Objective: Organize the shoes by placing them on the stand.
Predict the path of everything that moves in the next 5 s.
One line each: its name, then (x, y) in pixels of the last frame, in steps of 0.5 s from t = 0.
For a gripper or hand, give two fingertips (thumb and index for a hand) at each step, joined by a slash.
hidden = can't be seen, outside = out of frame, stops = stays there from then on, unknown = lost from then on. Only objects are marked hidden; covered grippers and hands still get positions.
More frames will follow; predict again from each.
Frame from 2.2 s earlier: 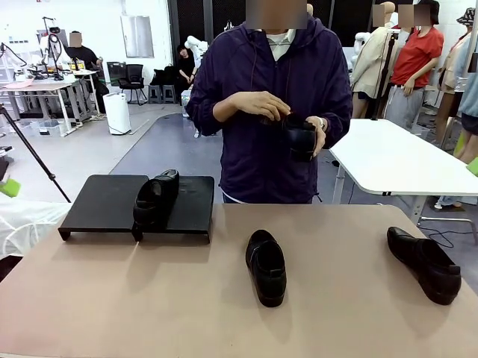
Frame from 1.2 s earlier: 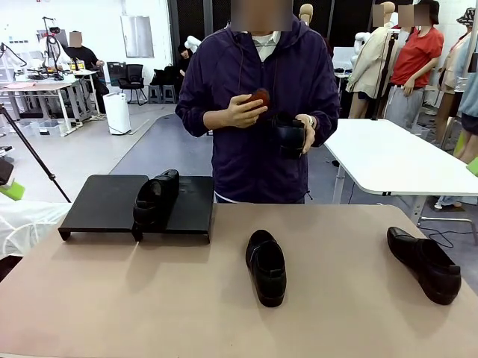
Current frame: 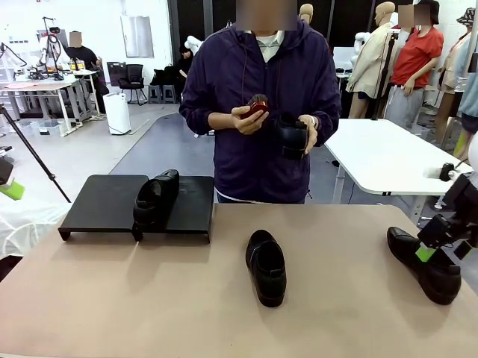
black leather shoe: (425, 266) (425, 266) (425, 266) (425, 266) (425, 266) (425, 266) (424, 263) (422, 260) (424, 254) (435, 238) (447, 223)
black leather shoe: (291, 136) (297, 134) (305, 136) (303, 138) (302, 139) (301, 140) (300, 141) (300, 142) (301, 151) (307, 188) (313, 225)
red-brown shoe brush: (255, 107) (262, 106) (271, 104) (271, 106) (270, 107) (270, 108) (269, 108) (267, 109) (266, 109) (264, 111) (263, 113)
hand on the left: (250, 108)/(263, 111) (257, 106)/(270, 110) (267, 104)/(279, 108) (266, 106)/(279, 109) (265, 107)/(278, 111) (264, 108)/(278, 112) (264, 108)/(277, 112) (263, 109)/(276, 112) (262, 109)/(274, 113) (259, 111)/(272, 116) (256, 113)/(269, 118)
hand on the right: (299, 118)/(305, 154) (305, 116)/(310, 153) (313, 119)/(318, 155) (312, 121)/(317, 157) (310, 122)/(315, 158) (309, 123)/(314, 160) (309, 125)/(313, 161) (309, 127)/(313, 162) (311, 137)/(315, 171) (320, 179)/(326, 211) (329, 221)/(338, 252)
robot's right gripper: (457, 257)/(421, 256) (449, 254)/(414, 253) (434, 247)/(402, 247) (432, 247)/(401, 247) (433, 258)/(402, 258) (433, 266)/(403, 265) (424, 271)/(408, 271) (419, 272)/(418, 272) (424, 251)/(423, 251) (454, 217)/(452, 217) (453, 231)/(452, 231)

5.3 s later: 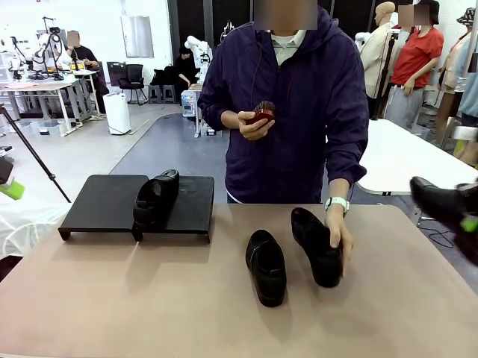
black leather shoe: (454, 213) hidden hidden (475, 198) (374, 217) (265, 225) (237, 268) (214, 301) stops
black leather shoe: (317, 247) (315, 266) stops
red-brown shoe brush: (261, 114) (259, 116) (258, 114) (260, 113) (256, 111) hidden hidden (256, 110) (270, 113) (268, 125) hidden
hand on the left: (255, 114)/(267, 120) (252, 116)/(264, 122) (252, 115)/(264, 121) (255, 114)/(267, 118) (250, 113)/(263, 116) (245, 113)/(257, 117) (247, 112)/(259, 115) (251, 111)/(264, 115) (264, 113)/(278, 117) (264, 121)/(276, 131) outside
hand on the right: (334, 247)/(344, 276) (332, 268)/(341, 295) (335, 259)/(346, 277) (298, 186)/(295, 189) (307, 207)/(313, 217) outside outside outside outside outside outside
robot's right gripper: (470, 228)/(468, 228) outside outside outside (359, 208)/(358, 208) (246, 218)/(244, 218) (189, 288)/(187, 288) (196, 308)/(194, 308) (196, 308)/(195, 308) (194, 310)/(193, 310) (199, 310)/(190, 310)

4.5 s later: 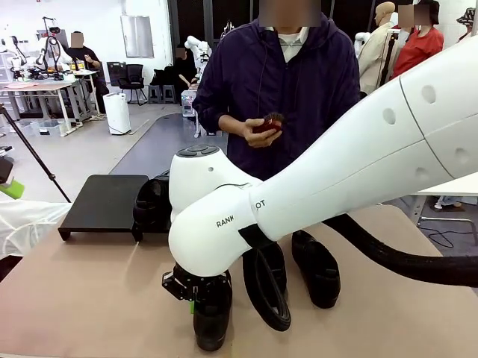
hand on the left: (264, 121)/(276, 131) outside outside outside (230, 203)/(223, 213) stops
robot's left gripper: (19, 194)/outside (19, 194)/outside (19, 194)/outside (19, 194)/outside (18, 193)/outside (18, 193)/outside (18, 193)/outside (18, 193)/outside (103, 247)/(49, 258) (194, 300)/(145, 313) (197, 300)/(149, 313)
robot's right gripper: (194, 310)/(193, 310) (199, 310)/(190, 310) (210, 294)/(181, 294) (254, 212)/(210, 203) (421, 208)/(374, 188) (473, 250)/(423, 225) (472, 247)/(421, 222) stops

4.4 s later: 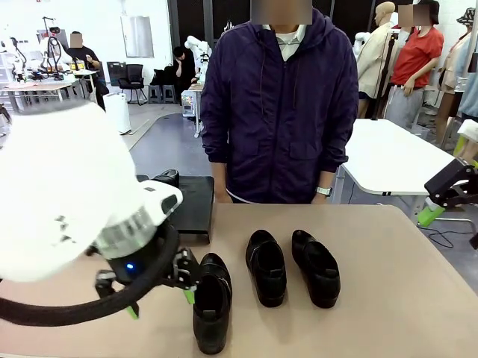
black leather shoe: (212, 304) (212, 304) (212, 304) (212, 304) (212, 304) (211, 304) (213, 294) (210, 269) (198, 246) (199, 202) (195, 185)
robot's left gripper: (188, 298)/(138, 310) (197, 300)/(148, 313) (206, 299)/(163, 308) (208, 307)/(167, 313) (205, 312)/(176, 316) (197, 312)/(189, 313) (201, 305)/(199, 306) (190, 270)/(188, 270) (182, 269)/(180, 269) (184, 208)/(183, 208) (179, 193)/(178, 193)

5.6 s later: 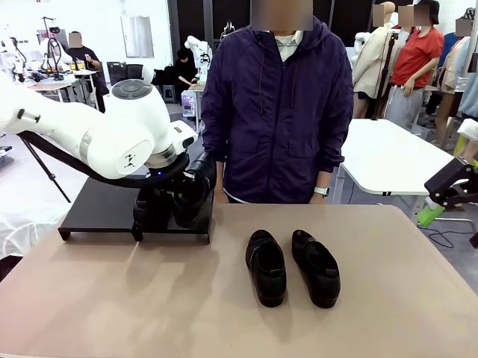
robot's left gripper: (179, 196)/(177, 196) (179, 191)/(178, 191) (181, 196)/(179, 196) (179, 200)/(176, 200) (190, 191)/(171, 191) (195, 170)/(164, 167) (148, 176)/(122, 181) (67, 236)/(35, 247) (62, 221)/(29, 233) stops

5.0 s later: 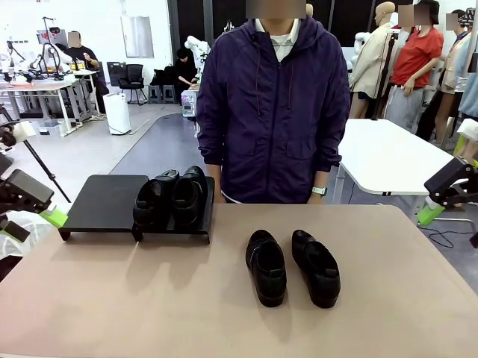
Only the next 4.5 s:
black leather shoe: (267, 268) (267, 268) (267, 268) (267, 268) (267, 268) (267, 268) (267, 268) (267, 268) (268, 266) (260, 258)
robot's right gripper: (472, 245)/(421, 221) (379, 265)/(329, 257) (307, 284)/(263, 282) (308, 275)/(266, 273) (305, 261)/(269, 257) (299, 261)/(265, 258) (294, 272)/(267, 269) (285, 272)/(274, 272) (282, 272)/(281, 272) (282, 248)/(280, 248)

